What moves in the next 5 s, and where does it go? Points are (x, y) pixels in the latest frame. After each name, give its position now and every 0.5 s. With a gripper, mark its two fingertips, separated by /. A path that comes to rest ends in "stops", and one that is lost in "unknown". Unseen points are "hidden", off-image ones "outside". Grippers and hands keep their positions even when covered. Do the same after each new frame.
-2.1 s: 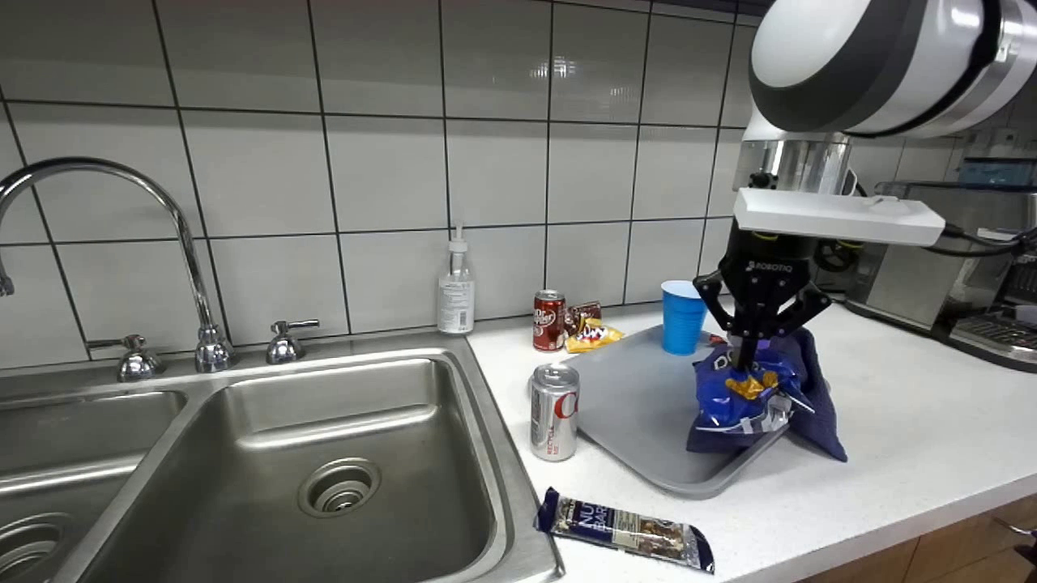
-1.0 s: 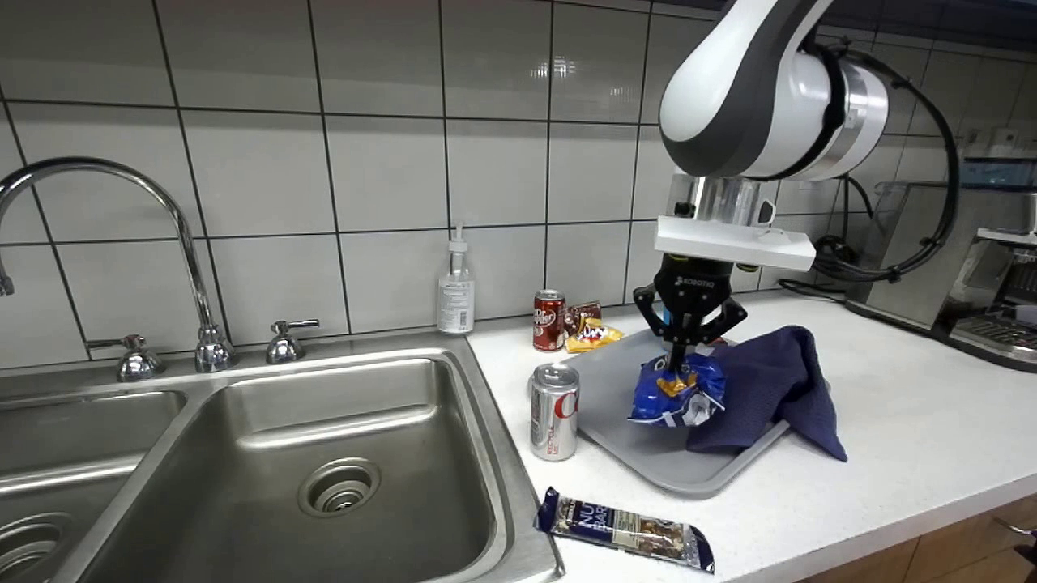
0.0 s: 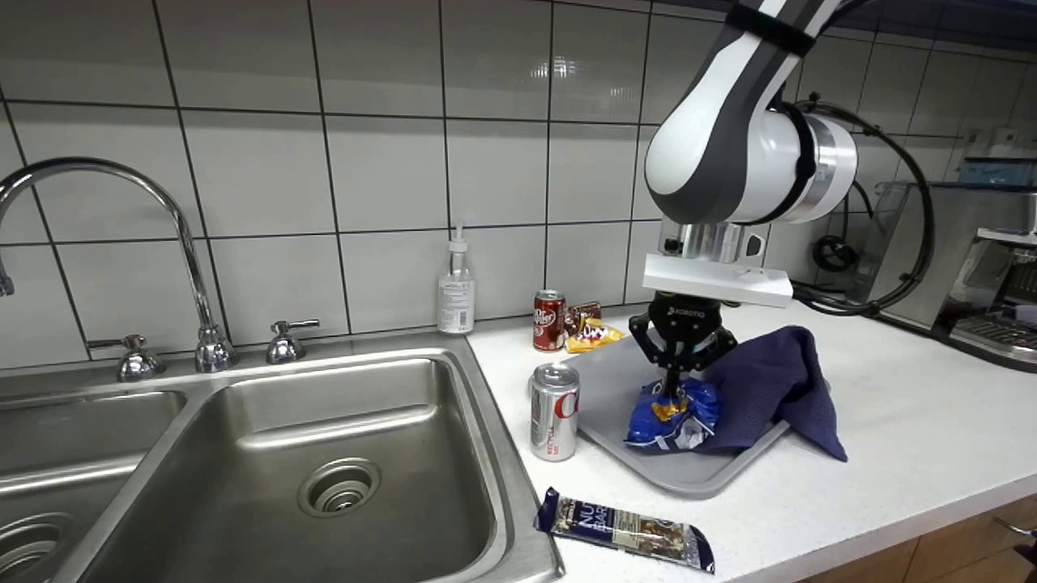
gripper: (669, 394)/(669, 394) (687, 392)/(658, 387) (737, 375)/(668, 365) (774, 376)/(699, 367) (798, 380)/(721, 377) (792, 377)/(724, 385) (758, 376)/(701, 393) (748, 378)/(692, 398) stops

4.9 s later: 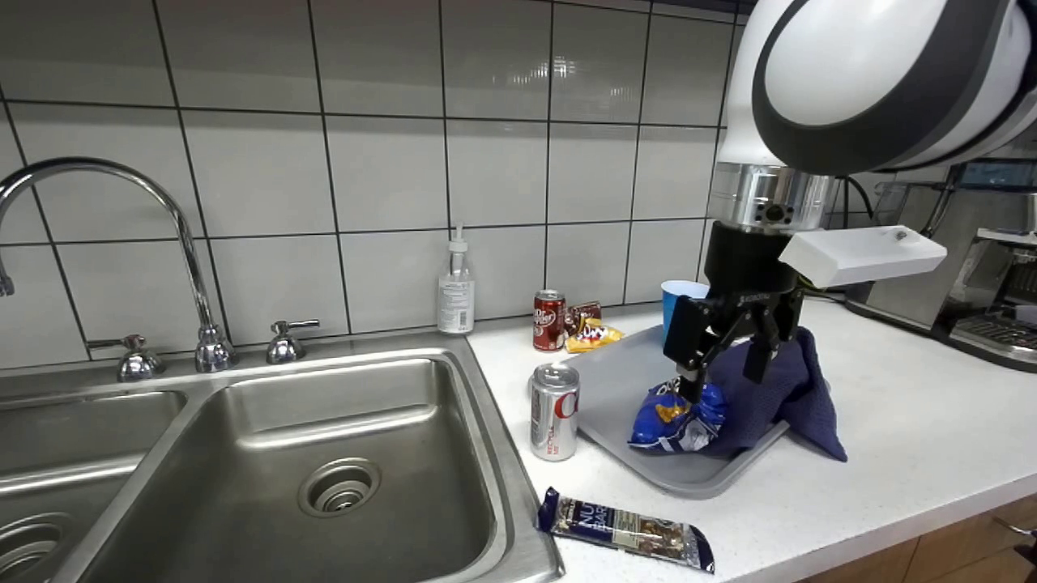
gripper: (748, 378)/(692, 398) (742, 378)/(687, 399) (704, 384)/(653, 414) (679, 399)/(637, 443) (660, 423)/(627, 476) (647, 446)/(624, 510) (624, 458)/(608, 529) (618, 462)/(604, 531) (619, 482)/(606, 554) stops

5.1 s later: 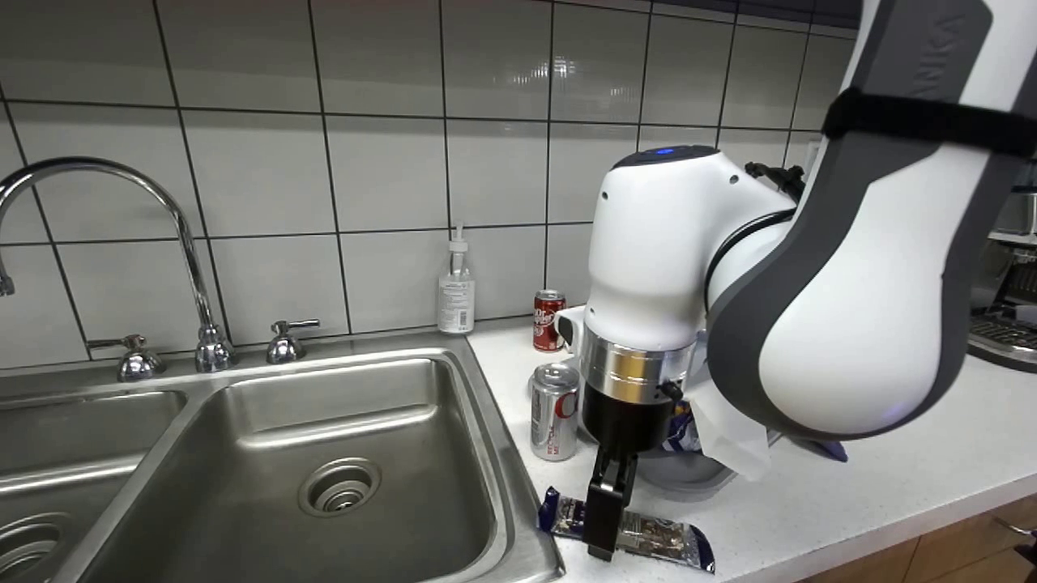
wrapped nut bar: (625, 530) (625, 530) (625, 530) (627, 528) (631, 526) (647, 521) (663, 510) (670, 484) (678, 459) (672, 425) (662, 390)
gripper: (615, 480)/(602, 552) (613, 478)/(600, 549) (615, 476)/(603, 548) (615, 490)/(606, 541) (614, 507)/(610, 529) (629, 501)/(625, 523) (649, 494)/(647, 516) (649, 471)/(646, 490) (663, 442)/(658, 459) (661, 411)/(652, 424) (659, 376)/(648, 386)

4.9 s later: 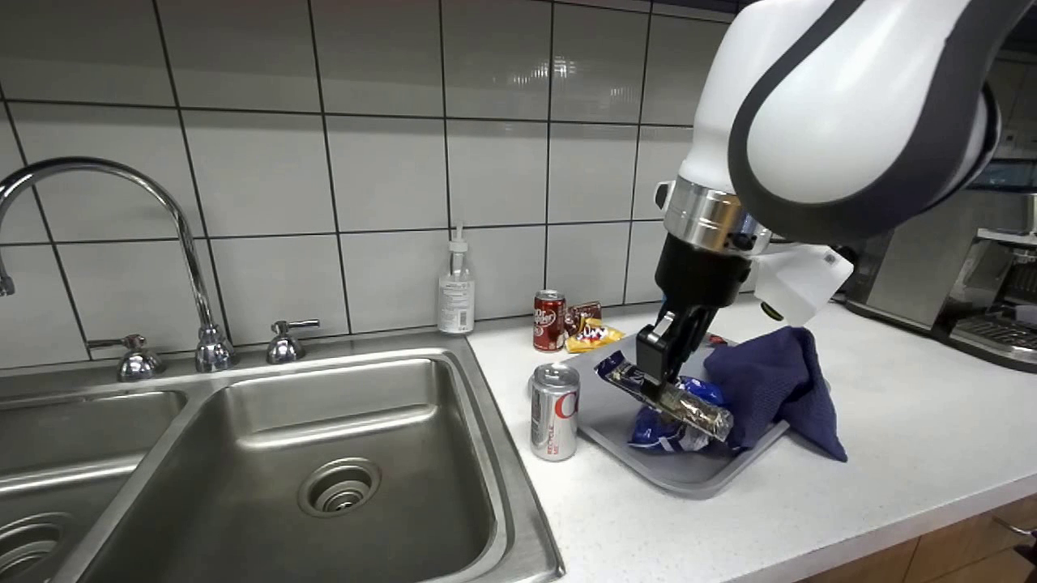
wrapped nut bar: (666, 398) (652, 368) (635, 358) (616, 357) (602, 361) (595, 370) (594, 387) stops
gripper: (660, 385)/(650, 396) (648, 356)/(636, 363) (631, 346)/(618, 351) (614, 345)/(599, 348) (597, 350)/(582, 352) (595, 354)/(579, 355) (603, 370)/(587, 369) (608, 373)/(592, 372) (611, 367)/(578, 366) (638, 352)/(583, 356) (678, 344)/(624, 354)

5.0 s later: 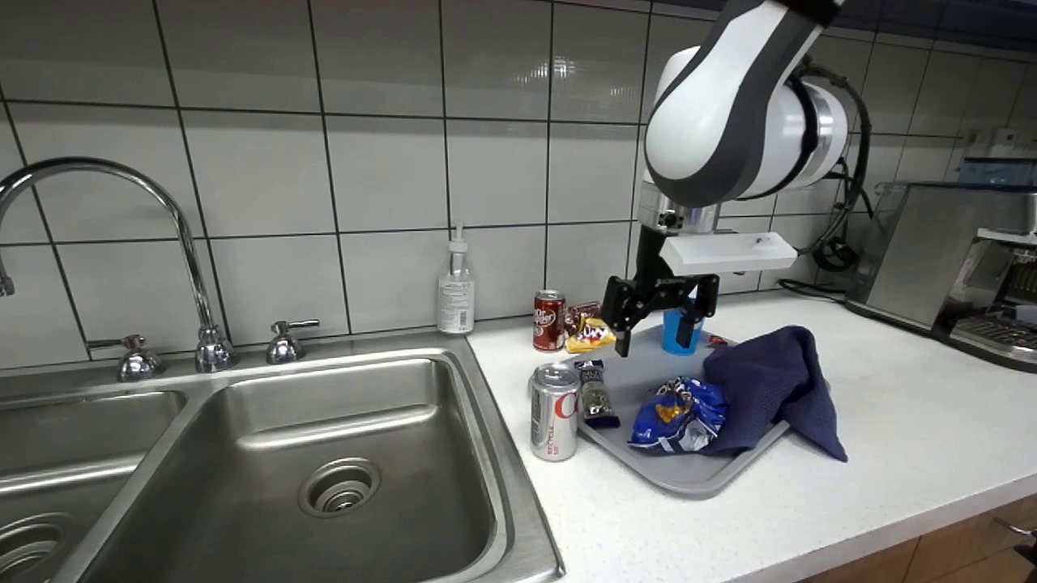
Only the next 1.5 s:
gripper: (678, 344)/(624, 354) (719, 338)/(662, 349) (759, 337)/(701, 350) (784, 322)/(726, 335)

